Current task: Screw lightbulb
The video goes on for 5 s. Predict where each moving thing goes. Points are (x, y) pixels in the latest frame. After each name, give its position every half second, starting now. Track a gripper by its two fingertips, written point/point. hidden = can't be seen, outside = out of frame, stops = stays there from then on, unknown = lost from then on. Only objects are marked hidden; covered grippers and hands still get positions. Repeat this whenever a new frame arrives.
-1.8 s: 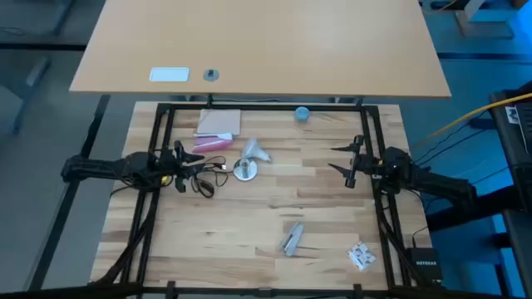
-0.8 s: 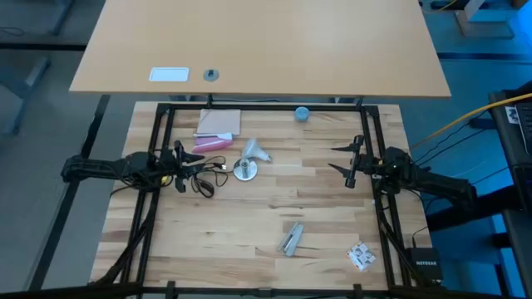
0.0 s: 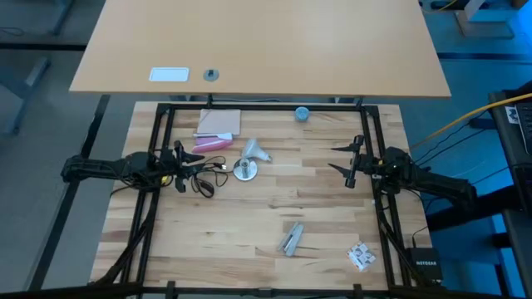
robot's right gripper: (328, 164)/(331, 150) (328, 164)/(331, 150) (329, 163)/(331, 149) (332, 153)/(336, 139) (339, 160)/(341, 144) (339, 151)/(343, 137) (330, 142)/(336, 130) (299, 144)/(304, 131) (273, 154)/(276, 142) (260, 160)/(262, 148) (262, 162)/(264, 151)

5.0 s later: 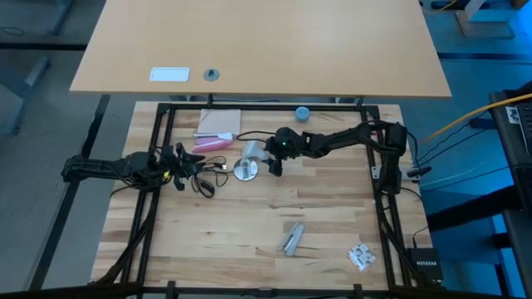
white light bulb: (254, 151) (254, 151) (255, 150) (253, 149) (248, 147) (237, 139) (231, 145) (229, 148) (229, 155) stops
robot's left gripper: (205, 158)/(205, 163) (205, 158)/(205, 163) (205, 158)/(205, 163) (205, 158)/(205, 163) (205, 158)/(205, 163) (204, 156)/(205, 160) (214, 159)/(215, 163) (231, 159)/(232, 166) (235, 158)/(236, 165) (235, 161)/(236, 167) (234, 153)/(237, 163)
robot's right gripper: (262, 162)/(264, 151) (263, 164)/(266, 154) (258, 160)/(262, 149) (258, 157)/(260, 151) (252, 154)/(253, 147) (241, 148)/(242, 140) (237, 154)/(236, 146) (236, 158)/(233, 149) (236, 166)/(232, 157) stops

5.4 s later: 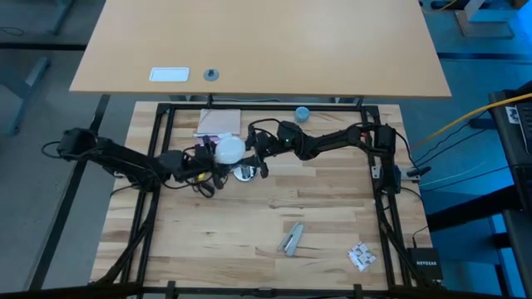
white light bulb: (230, 151) (234, 152) (233, 151) (233, 151) (232, 151) (233, 152) (237, 153) (242, 152) stops
robot's left gripper: (237, 149)/(241, 162) (240, 149)/(244, 162) (240, 149)/(243, 160) (239, 149)/(243, 161) (239, 148)/(242, 160) (239, 149)/(242, 161) (243, 155)/(247, 165) (247, 151)/(252, 161) stops
robot's right gripper: (233, 160)/(231, 152) (234, 163)/(232, 154) (236, 161)/(233, 152) (236, 161)/(233, 152) (236, 166)/(232, 152) (247, 160)/(241, 148) (247, 171)/(243, 157) (253, 171)/(251, 157) (259, 160)/(258, 146) (271, 157)/(269, 142) (308, 132)/(311, 114)

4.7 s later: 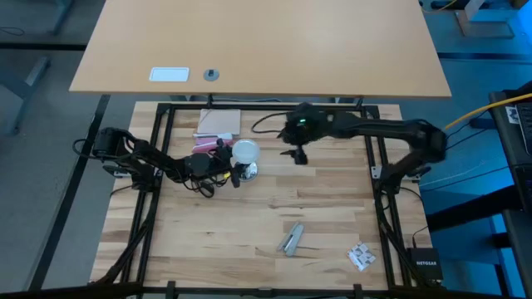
robot's right gripper: (280, 154)/(278, 139) (315, 134)/(320, 117) (303, 156)/(306, 142) (287, 169)/(289, 155) (266, 176)/(268, 162) (255, 167)/(257, 151) (255, 167)/(256, 151) (255, 167)/(256, 151) (255, 167)/(256, 151) (259, 173)/(260, 157) (262, 196)/(258, 180)

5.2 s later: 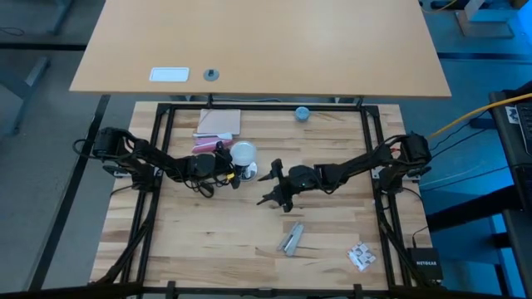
black power cord: (209, 176) (209, 176) (209, 176) (209, 176) (212, 180) (218, 191) (224, 201) (226, 202) (228, 204) stops
robot's right gripper: (262, 196)/(258, 181) (254, 206)/(249, 192) (238, 209)/(231, 199) (253, 206)/(248, 201) (251, 184)/(248, 180) (250, 179)/(249, 177) (259, 170)/(258, 169) (259, 174)/(258, 172) (245, 189)/(244, 187) (248, 193)/(247, 191) (248, 193)/(247, 192)

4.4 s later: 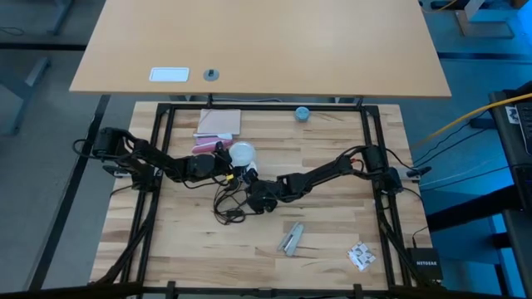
black power cord: (230, 205) (230, 205) (230, 205) (229, 205) (227, 205) (225, 205) (230, 205) (241, 205) (252, 203) (260, 198) (260, 198)
robot's right gripper: (247, 191)/(246, 189) (248, 193)/(247, 192) (248, 193)/(247, 191) (253, 193)/(247, 186) (247, 198)/(242, 194) (246, 205)/(241, 201) (244, 202)/(243, 202) (257, 202)/(257, 202) (269, 187)/(269, 187) (273, 172)/(273, 172) (277, 157)/(277, 157)

